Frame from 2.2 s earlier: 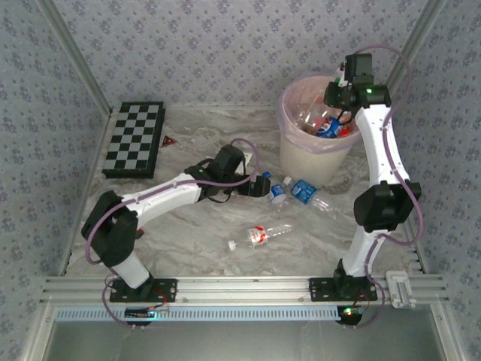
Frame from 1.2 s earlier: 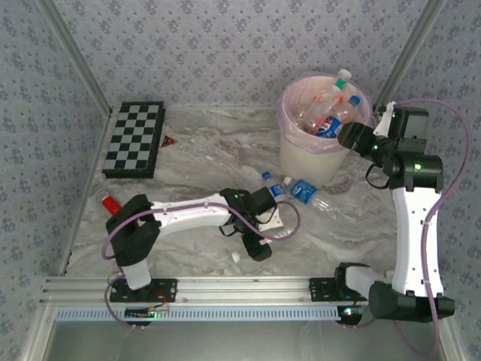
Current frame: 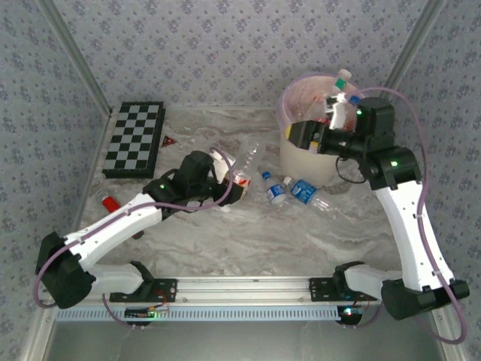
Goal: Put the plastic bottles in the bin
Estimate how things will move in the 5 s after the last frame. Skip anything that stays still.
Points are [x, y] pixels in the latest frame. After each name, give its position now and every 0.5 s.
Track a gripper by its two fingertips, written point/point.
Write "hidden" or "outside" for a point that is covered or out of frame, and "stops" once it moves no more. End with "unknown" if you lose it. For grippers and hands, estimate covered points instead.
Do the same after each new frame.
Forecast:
clear bottle with red and white label: [244, 170] [250, 163] [274, 136] [311, 92] [311, 98] [303, 109] [300, 110] [299, 109] stops
robot's left gripper: [232, 182]/[242, 189] [242, 172]/[251, 178] [242, 159]/[262, 171] [231, 155]/[254, 165] [226, 156]/[250, 162] [225, 158]/[249, 165] [224, 161]/[247, 167] [226, 166]/[250, 171] [234, 169]/[257, 173] [243, 179]/[266, 183] [264, 198]/[285, 193]
robot's right gripper: [287, 131]/[303, 134] [253, 135]/[271, 136] [267, 117]/[278, 118] [346, 52]/[359, 56] [322, 70]/[332, 74] [310, 85]/[319, 89] [302, 82]/[315, 88] [316, 85]/[338, 91] [302, 91]/[311, 93] [313, 94]/[332, 98] [349, 138]/[370, 147]

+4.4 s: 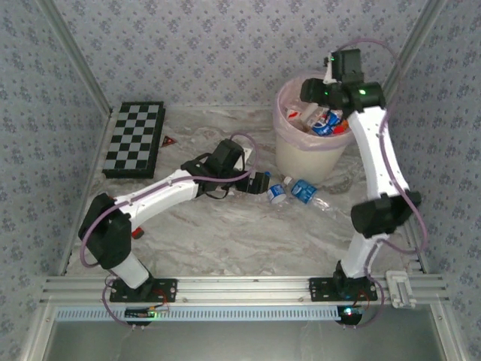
small water bottle with blue cap: [276, 192] [276, 192] [274, 192] [266, 185] [259, 161] [265, 145] [280, 128] [304, 97] [299, 102] [273, 109] [265, 109]
cream bin with pink liner: [315, 129] [315, 128] [316, 128] [316, 128] [316, 128] [316, 128] [316, 128] [316, 128] [313, 128] [299, 128] [293, 129]
Pepsi bottle with blue cap: [329, 121] [330, 120] [330, 119] [330, 119] [330, 119] [330, 119] [330, 119] [330, 119] [327, 121] [307, 118] [299, 118]
clear bottle with green cap: [317, 111] [320, 108] [322, 107] [322, 107] [322, 107] hidden [322, 107] [322, 107] [318, 109] [298, 110] [290, 111]
robot's left gripper: [242, 179]/[265, 184] [260, 194]/[282, 190] [268, 208]/[285, 203] [258, 200]/[268, 197] [250, 180]/[259, 180] [257, 168]/[264, 171] [258, 165]/[268, 170] [247, 165]/[265, 172] [241, 177]/[260, 182] [235, 175]/[255, 180] [227, 173]/[248, 178]
robot's right gripper: [307, 92]/[326, 95] [348, 138]/[369, 147] [345, 138]/[365, 147] [342, 135]/[361, 145] [302, 119]/[316, 124] [264, 127]/[281, 129] [267, 128]/[277, 131] [311, 76]/[325, 79] [286, 99]/[300, 100] [270, 99]/[283, 99] [256, 100]/[267, 100]

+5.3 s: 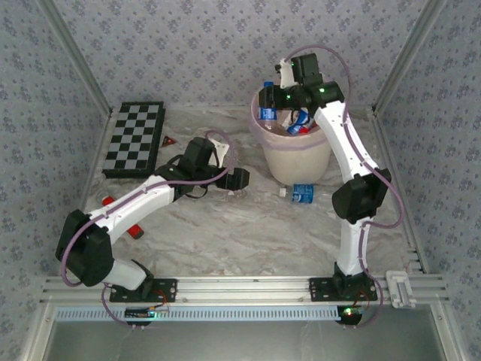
small water bottle with blue cap: [268, 110] [279, 112] stops
blue-label bottle with white cap: [310, 194] [310, 193] [310, 193] [310, 193] [313, 193] [318, 193] [321, 191] [316, 163] [311, 134] [306, 111] [305, 117]
cream bin with pink liner: [295, 129] [305, 131] stops
Pepsi bottle with blue cap: [302, 120] [315, 124] [316, 123] stops
clear bottle with green cap: [292, 112] [304, 115] stops
robot's left gripper: [226, 173]/[248, 177] [228, 173]/[249, 176] [230, 170]/[251, 169] [226, 166]/[246, 162] [222, 166]/[242, 161] [220, 165]/[241, 160] [221, 161]/[242, 156] [228, 146]/[246, 139] [239, 142]/[256, 133] [242, 144]/[260, 136] [242, 143]/[260, 135]
robot's right gripper: [261, 100]/[273, 101] [272, 106]/[296, 107] [349, 146]/[367, 156] [331, 191]/[340, 208] [328, 181]/[336, 203] [326, 183]/[331, 198] [344, 178]/[353, 189] [367, 156]/[382, 165] [340, 72]/[357, 75] [313, 83]/[328, 83] [307, 93]/[327, 95]

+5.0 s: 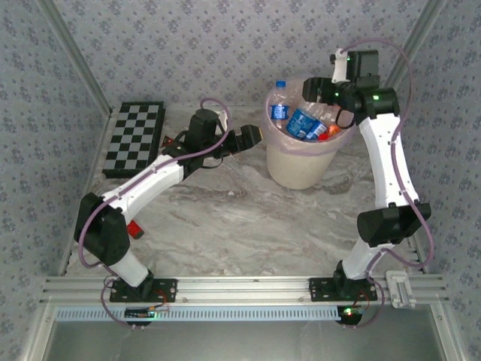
clear bottle with red and white label: [292, 106] [292, 106] [292, 106] [292, 106] [284, 103] [228, 107] [209, 111] stops
small water bottle with blue cap: [279, 108] [279, 108] [279, 108] [279, 108] [271, 106] [218, 114] [199, 122] stops
blue-label bottle with white cap: [304, 117] [302, 120] [302, 120] [302, 120] [294, 117] [243, 121] [225, 125] stops
cream bin with pink liner: [307, 132] [307, 132] [307, 132] [306, 132] [297, 130] [247, 132] [229, 136] stops
Pepsi bottle with blue cap: [319, 126] [319, 126] [319, 126] [319, 125] [310, 123] [262, 122] [244, 124] stops
clear bottle with green cap: [307, 114] [307, 114] [307, 114] [307, 114] [300, 111] [247, 111] [229, 115] stops
robot's left gripper: [242, 143]/[260, 135] [241, 143]/[260, 135] [238, 143]/[257, 136] [215, 137]/[234, 131] [178, 148]/[199, 140] [153, 154]/[176, 144] [144, 163]/[168, 153] [129, 175]/[155, 167] [137, 174]/[163, 172] [132, 179]/[157, 175] [133, 176]/[159, 172]
robot's right gripper: [309, 88]/[334, 90] [326, 86]/[344, 88] [334, 85]/[359, 91] [347, 119]/[357, 130] [327, 124]/[333, 131] [274, 118]/[281, 123] [293, 106]/[312, 116] [323, 161]/[350, 165] [325, 171]/[352, 174] stops

